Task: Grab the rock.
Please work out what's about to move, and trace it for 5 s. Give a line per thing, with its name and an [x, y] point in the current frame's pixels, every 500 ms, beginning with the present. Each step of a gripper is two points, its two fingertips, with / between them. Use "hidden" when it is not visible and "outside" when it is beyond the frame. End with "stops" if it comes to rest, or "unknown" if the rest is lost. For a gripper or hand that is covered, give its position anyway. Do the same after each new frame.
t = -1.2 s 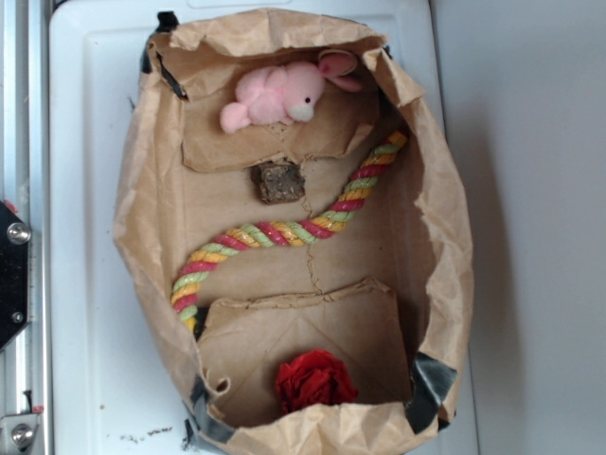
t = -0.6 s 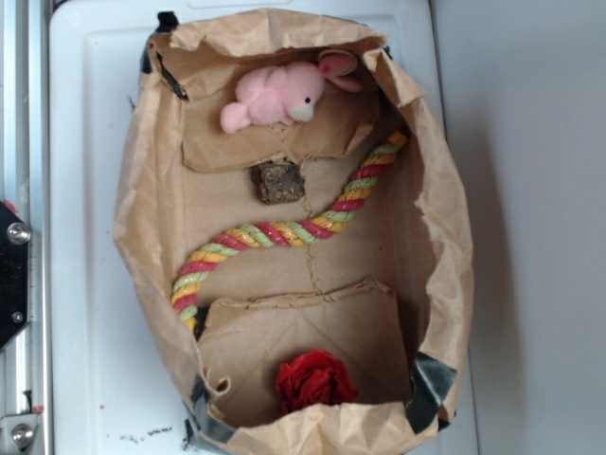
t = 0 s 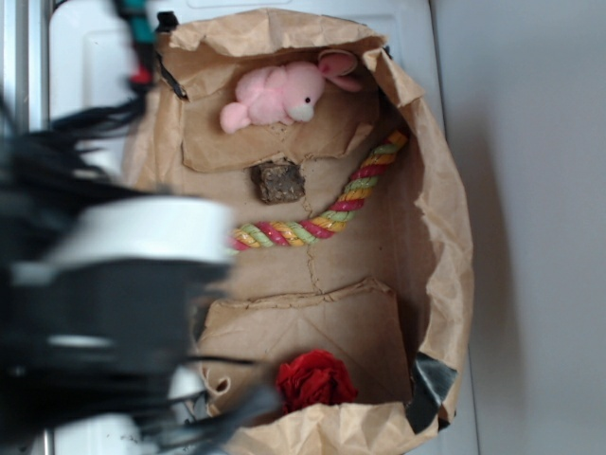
robot gripper: [156, 365]/[133, 227] [291, 317]/[236, 194] [301, 269]/[230, 166] [310, 220]/[224, 138] [312, 212]/[223, 135] [307, 214]/[214, 138] [301, 218]/[196, 159] [336, 212]/[222, 178] [362, 209]/[244, 190] [363, 213]/[245, 200] [349, 209]/[233, 200]

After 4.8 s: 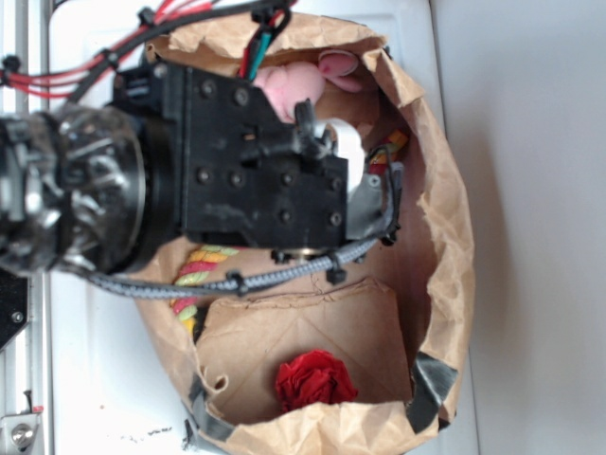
robot gripper: [350, 213]/[234, 204] [348, 201]/[232, 194] [338, 189]/[228, 186] [329, 183]/[223, 182] [325, 181]/[228, 180] [318, 181]/[238, 178] [311, 180]/[247, 176] [295, 182]/[241, 171] [274, 185]/[224, 163] [258, 195]/[214, 161] [242, 206]/[204, 159]

